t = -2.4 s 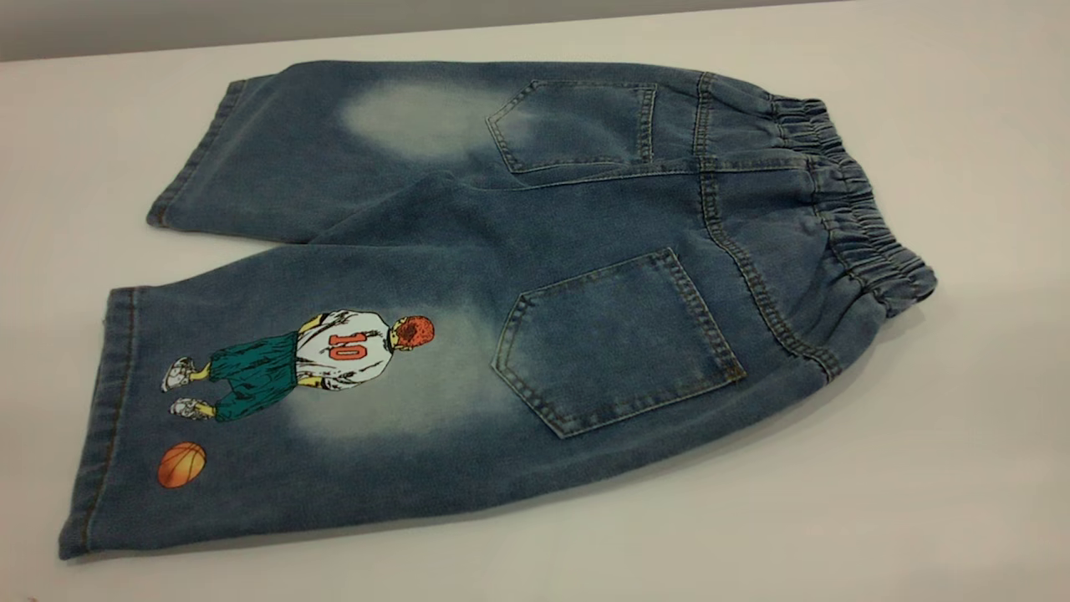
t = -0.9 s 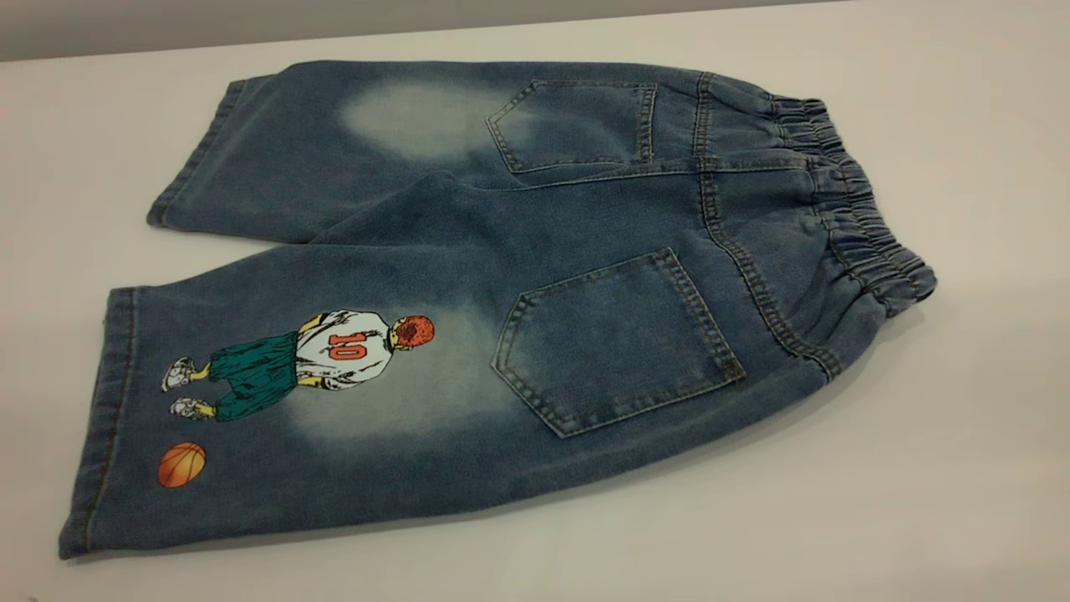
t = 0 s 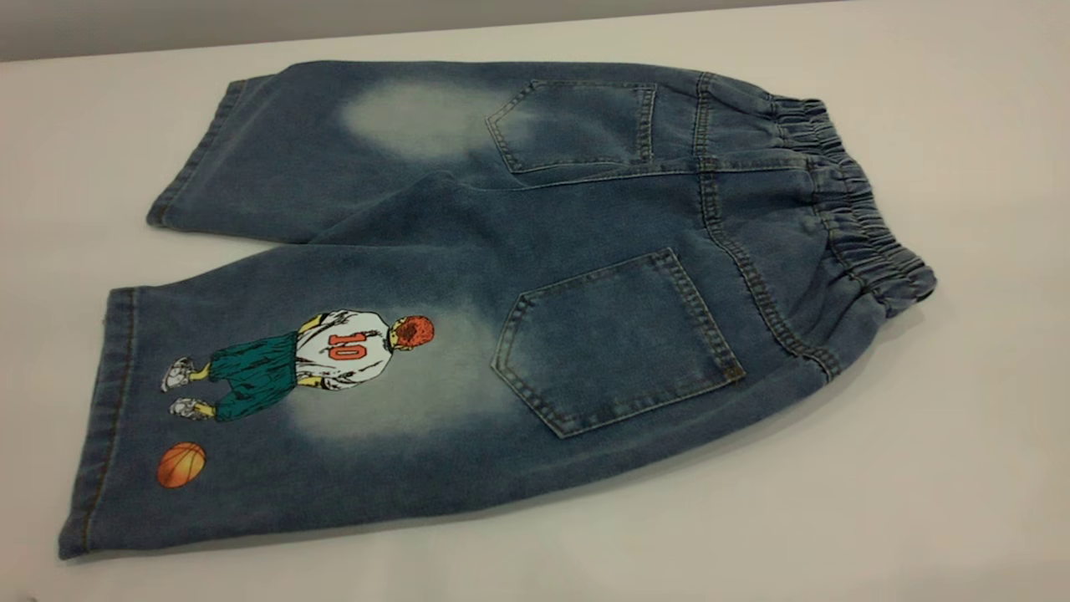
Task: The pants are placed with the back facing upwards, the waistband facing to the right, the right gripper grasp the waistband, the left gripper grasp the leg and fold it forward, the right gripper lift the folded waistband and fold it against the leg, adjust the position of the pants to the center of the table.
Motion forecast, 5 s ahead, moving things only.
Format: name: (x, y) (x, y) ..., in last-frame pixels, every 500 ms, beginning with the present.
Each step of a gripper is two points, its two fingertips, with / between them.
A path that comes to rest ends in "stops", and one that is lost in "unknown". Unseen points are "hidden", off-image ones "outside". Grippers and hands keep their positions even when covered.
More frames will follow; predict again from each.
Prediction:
robot's left gripper: outside outside outside outside outside outside outside outside outside (11, 62)/(87, 34) (54, 299)/(133, 274)
robot's right gripper: outside outside outside (833, 21)/(882, 65) (944, 103)/(979, 161) (909, 220)/(942, 273) (880, 268)/(910, 320) (868, 249)/(892, 302) (880, 295)/(884, 303) stops

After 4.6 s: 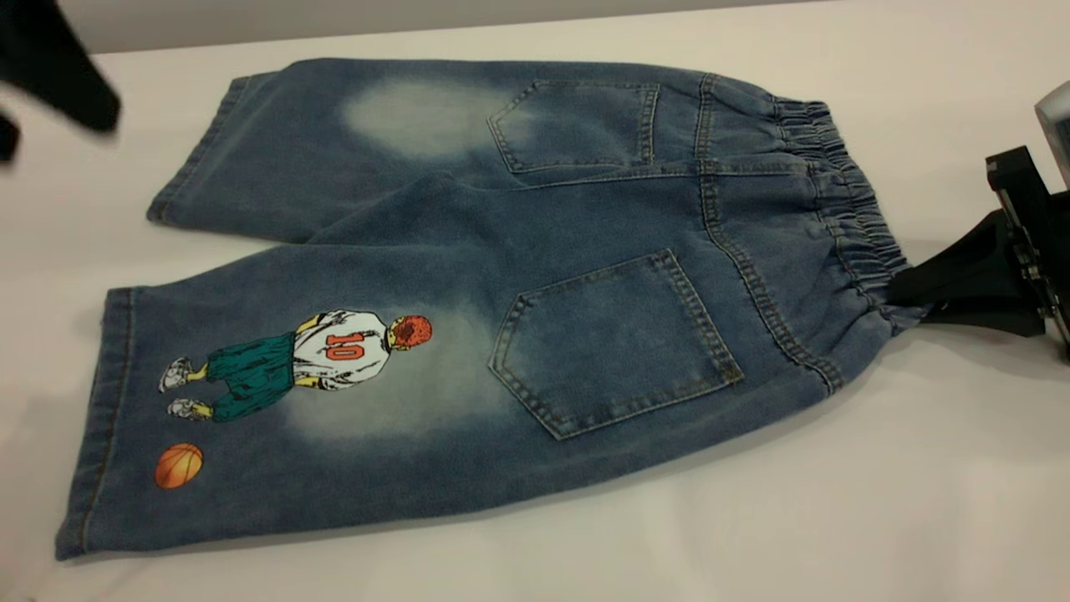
blue denim pants: (488, 298) (488, 298) (488, 298) (488, 298) (488, 298) (488, 298) (486, 298) (485, 292) (494, 223) (498, 150) (505, 113)
robot's left gripper: (35, 140)/(112, 115) (49, 324)/(128, 300) (20, 442)/(103, 422) (23, 492)/(107, 469) (32, 546)/(115, 529) (39, 565)/(120, 549) (77, 526)/(98, 522) (88, 505)/(102, 502) (77, 334)/(90, 331) (114, 124)/(127, 120) (187, 74)/(198, 71)
robot's right gripper: (882, 303)/(884, 305) (882, 302)/(883, 304) (879, 298)/(881, 301) (877, 295)/(878, 297) (877, 295)/(878, 297) (877, 295)/(878, 297) (876, 293)/(877, 295) (872, 283)/(874, 286) (899, 170)/(900, 173) (906, 69)/(907, 72) outside

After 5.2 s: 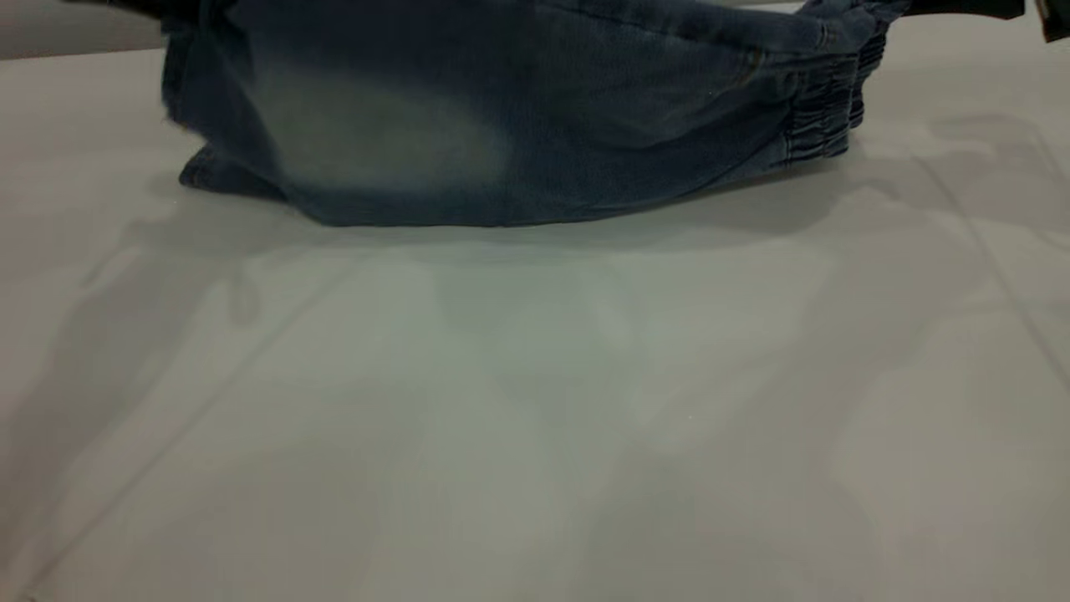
blue denim pants: (508, 100) (505, 100) (505, 105) (505, 109) (485, 126) stops
robot's left gripper: (198, 10)/(209, 7) (212, 13)/(223, 11) (215, 18)/(225, 18) (214, 15)/(224, 15) (208, 3)/(222, 3) outside (190, 4)/(255, 2) outside outside outside outside
robot's right gripper: outside/(875, 2) (855, 20)/(856, 22) (856, 14)/(859, 19) outside/(869, 36) outside/(868, 35) (839, 2)/(863, 52) (809, 59)/(838, 105) (795, 86)/(826, 131) (770, 95)/(805, 138) (790, 124)/(795, 130) (785, 94)/(789, 98)

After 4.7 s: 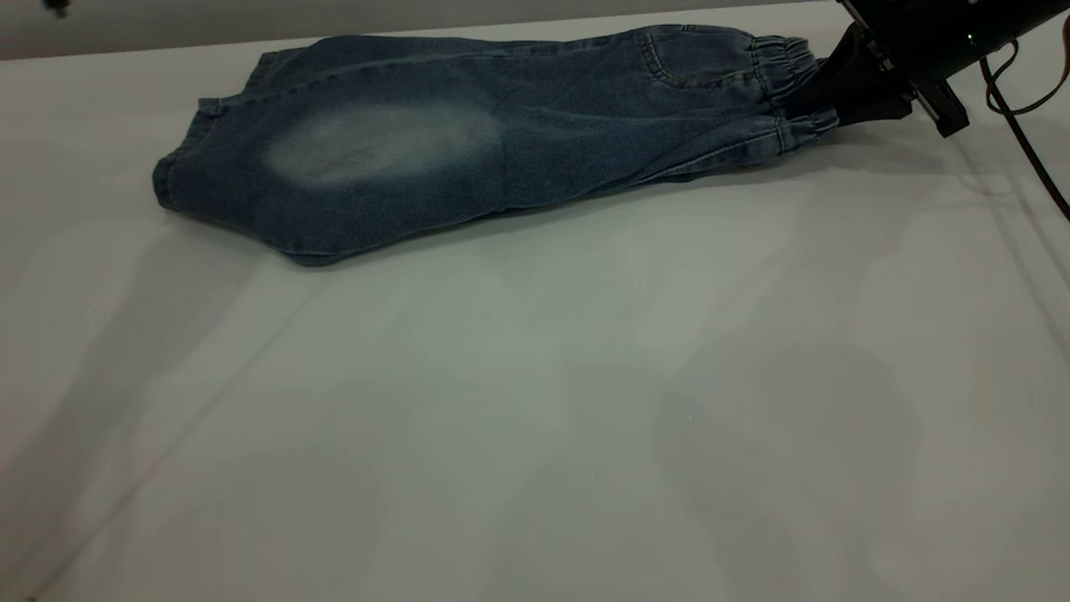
blue denim pants: (485, 134) (486, 129) (487, 129) (449, 129) (420, 129) (414, 128) (409, 128) (403, 126) (389, 125) (367, 127) (364, 129)
robot's left gripper: outside (435, 18)/(484, 21) (471, 105)/(514, 118) (458, 140)/(501, 155) (458, 139)/(501, 154) (411, 49)/(453, 70) (325, 33)/(372, 46) (313, 98)/(358, 111) (326, 114)/(372, 124) (327, 114)/(372, 124) (324, 105)/(369, 115)
robot's right gripper: (789, 121)/(793, 125) (785, 85)/(788, 90) (783, 83)/(786, 88) (761, 35)/(764, 40) outside outside outside outside outside outside outside

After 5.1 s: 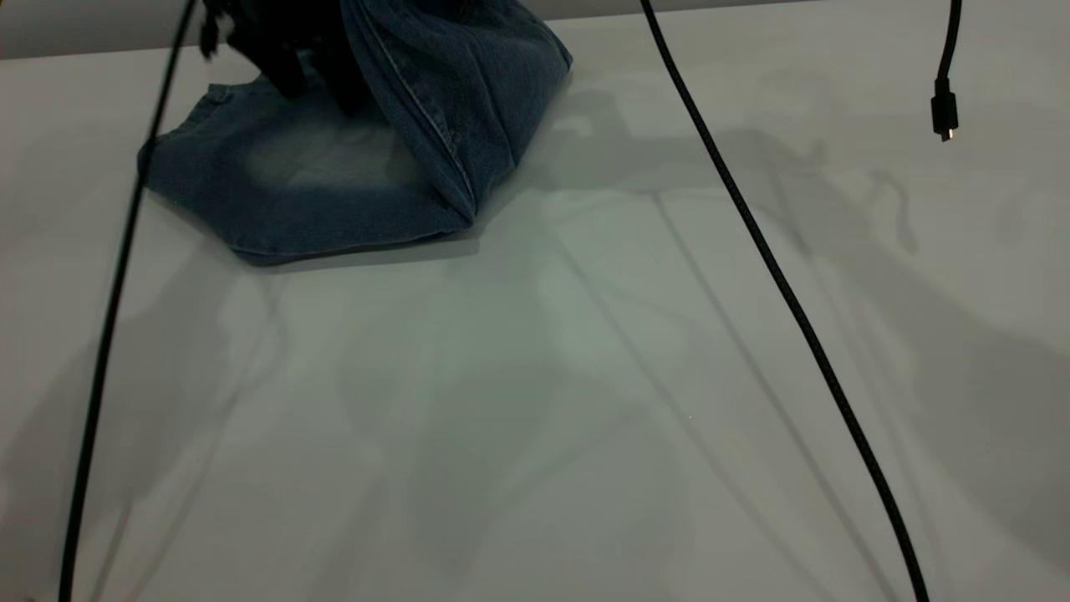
blue denim pants: (364, 129) (364, 129) (350, 135) (338, 144) (334, 149) (334, 149) (347, 153) (399, 171) (451, 188) (509, 210) (512, 213)
robot's left gripper: (316, 87)/(362, 99) outside outside outside outside outside (329, 77)/(355, 102) (343, 169)/(364, 192) (433, 208)/(467, 225) (526, 238)/(561, 265) outside
robot's right gripper: outside outside outside (280, 1)/(325, 44) outside outside outside outside outside outside outside

